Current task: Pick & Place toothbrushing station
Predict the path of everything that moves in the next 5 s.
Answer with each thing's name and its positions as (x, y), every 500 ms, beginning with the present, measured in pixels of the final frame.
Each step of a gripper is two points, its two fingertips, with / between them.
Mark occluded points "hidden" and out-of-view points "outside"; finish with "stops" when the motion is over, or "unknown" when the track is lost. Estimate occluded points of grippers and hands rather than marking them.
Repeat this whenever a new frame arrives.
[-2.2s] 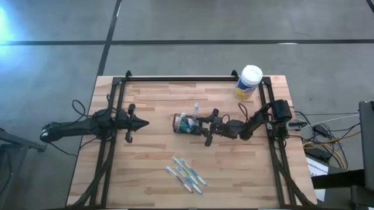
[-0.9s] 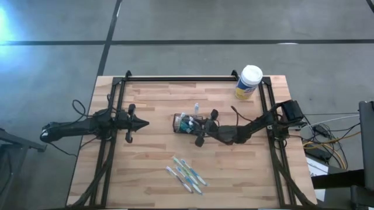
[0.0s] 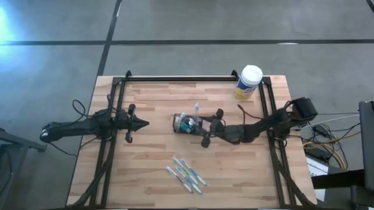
robot's right gripper: (194, 124)/(198, 117) (209, 132)/(211, 124) (233, 137)/(231, 129) (238, 133)/(237, 125) (238, 140)/(236, 134) (238, 140)/(236, 134) (218, 147)/(217, 141) (198, 165)/(198, 160) (191, 173)/(192, 169) stops

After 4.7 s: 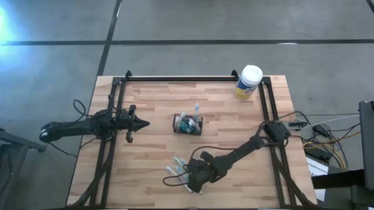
blue and white toothbrush: (194, 173) (192, 172) (186, 169) (191, 159) (200, 145) (196, 140) (188, 141) (186, 137) (185, 135) stops
robot's left gripper: (149, 124)/(149, 124) (149, 124)/(149, 124) (149, 124)/(149, 125) (148, 126)/(148, 126) (146, 124)/(146, 124) (148, 123)/(148, 123) (158, 127)/(157, 131) (172, 128)/(170, 136) (184, 126)/(182, 135) (187, 129)/(185, 134) (185, 133)/(185, 133)
robot's right gripper: (192, 173)/(193, 169) (193, 173)/(194, 170) (192, 166)/(192, 166) (190, 159)/(190, 159) (205, 143)/(205, 143) (196, 141)/(196, 141) (188, 140)/(188, 140) (186, 135)/(186, 135) stops

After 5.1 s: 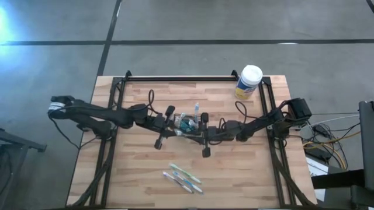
blue and white toothbrush: (183, 135) (175, 133) (166, 129) (162, 123) (161, 116) (165, 111) (172, 113) (177, 116) (181, 119) stops
robot's left gripper: (184, 133)/(184, 133) (174, 130)/(174, 131) (165, 125)/(165, 126) (157, 119)/(156, 120) (158, 113)/(158, 114) (166, 106)/(166, 107) (173, 107)/(173, 108) (180, 111)/(180, 112) (183, 114)/(183, 115) (182, 111)/(182, 116) (182, 109)/(182, 119)
robot's right gripper: (186, 135)/(186, 132) (188, 135)/(188, 130) (200, 135)/(200, 131) (205, 136)/(204, 133) (210, 137)/(209, 134) (208, 140)/(208, 137) stops

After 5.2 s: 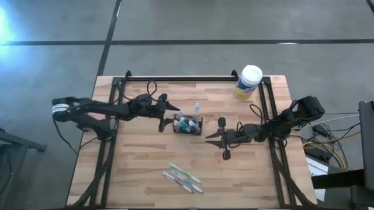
robot's left gripper: (181, 109)/(181, 118) (172, 106)/(172, 117) (160, 113)/(157, 122) (147, 126)/(147, 126) (146, 131)/(146, 131) stops
robot's right gripper: (205, 141)/(205, 138) (210, 139)/(210, 136) (209, 141)/(208, 139) (206, 155)/(206, 153) (198, 169)/(198, 167) (196, 164)/(196, 163) (192, 171)/(192, 168) (189, 177)/(190, 171) (190, 179)/(192, 172) (194, 179)/(196, 172) (197, 174)/(198, 171)

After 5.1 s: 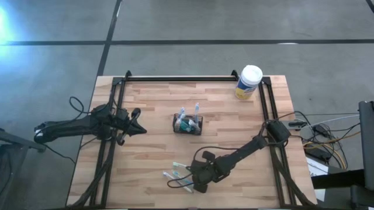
green and white toothbrush: (189, 168) (187, 160) (189, 154) (195, 149) (198, 145) (191, 141) (191, 141) (191, 141) (189, 141) (185, 141) (163, 132)
robot's left gripper: (147, 131)/(147, 132) (147, 131)/(147, 131) (146, 134)/(146, 134) (151, 138)/(150, 139) (167, 131)/(165, 139) (180, 135)/(177, 144) (185, 135)/(182, 144) (192, 135)/(189, 144) (192, 138)/(191, 140) (185, 137)/(185, 138) (163, 128)/(163, 129)
robot's right gripper: (198, 173)/(198, 172) (194, 168)/(194, 168) (197, 153)/(197, 153) (201, 148)/(201, 147) (199, 146)/(199, 145) (193, 142)/(193, 142) (193, 142)/(193, 141) (193, 142)/(193, 141) (193, 142)/(193, 141) (194, 144)/(194, 142) (213, 136)/(213, 133)

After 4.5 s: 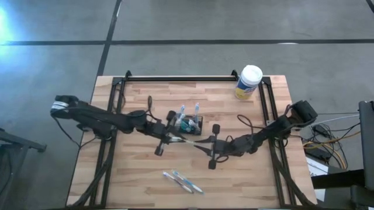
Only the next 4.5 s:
green and white toothbrush: (185, 141) (163, 132) (154, 130) (159, 124) (170, 120) (176, 120) stops
robot's left gripper: (185, 137)/(185, 138) (163, 128)/(163, 129) (154, 129)/(153, 130) (164, 119)/(164, 119) (176, 118)/(176, 119) (181, 117)/(181, 118) (182, 119)/(182, 119) (180, 116)/(179, 123) (178, 110)/(177, 122) (165, 104)/(164, 118)
robot's right gripper: (194, 144)/(194, 142) (213, 136)/(213, 133) (236, 130)/(236, 129) (237, 131)/(237, 131) (234, 133)/(234, 133) stops

